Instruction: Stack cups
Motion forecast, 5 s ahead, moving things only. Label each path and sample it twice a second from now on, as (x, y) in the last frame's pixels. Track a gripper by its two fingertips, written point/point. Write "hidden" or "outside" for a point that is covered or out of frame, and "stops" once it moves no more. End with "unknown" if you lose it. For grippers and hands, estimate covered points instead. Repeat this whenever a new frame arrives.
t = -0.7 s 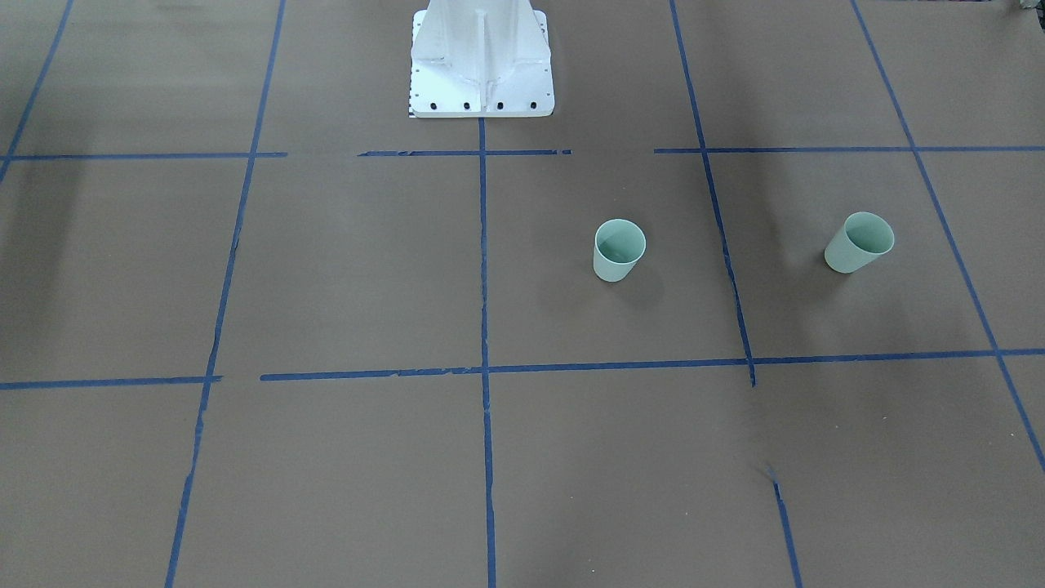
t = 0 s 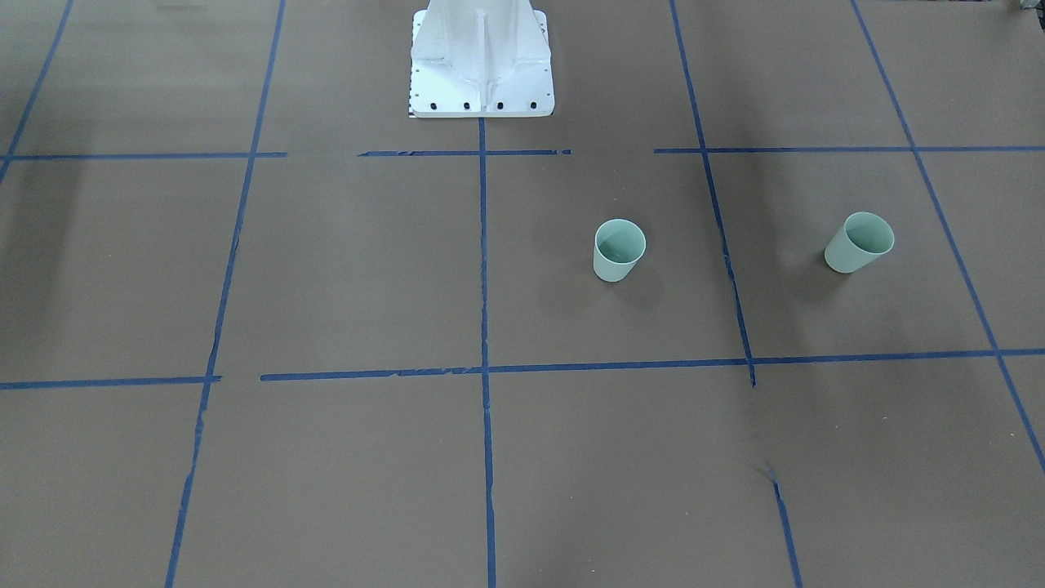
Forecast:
mint green cup: (859, 242) (859, 242) (859, 242) (859, 242) (859, 242) (858, 245) (857, 248) (830, 248) (803, 248) (708, 235) (638, 229)
robot's left gripper: outside outside outside/(1001, 222) (962, 237)/(910, 235) (933, 240)/(881, 241) (907, 243)/(877, 244) (889, 245)/(887, 245) (883, 241)/(882, 241) (860, 242)/(859, 242) (717, 229)/(716, 229) (658, 216)/(656, 217)

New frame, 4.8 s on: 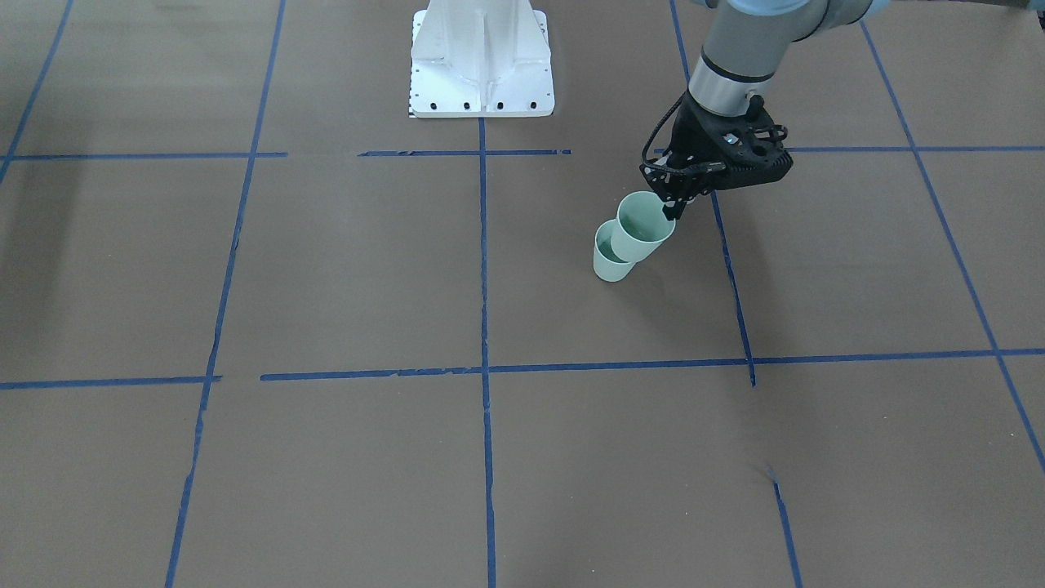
mint green cup: (642, 225) (633, 234) (624, 242) stops
robot's left gripper: (670, 220)/(669, 221) (655, 218)/(654, 218) (661, 218)/(647, 221) (699, 205)/(642, 216) (858, 220)/(793, 222) outside/(1000, 186) outside stops

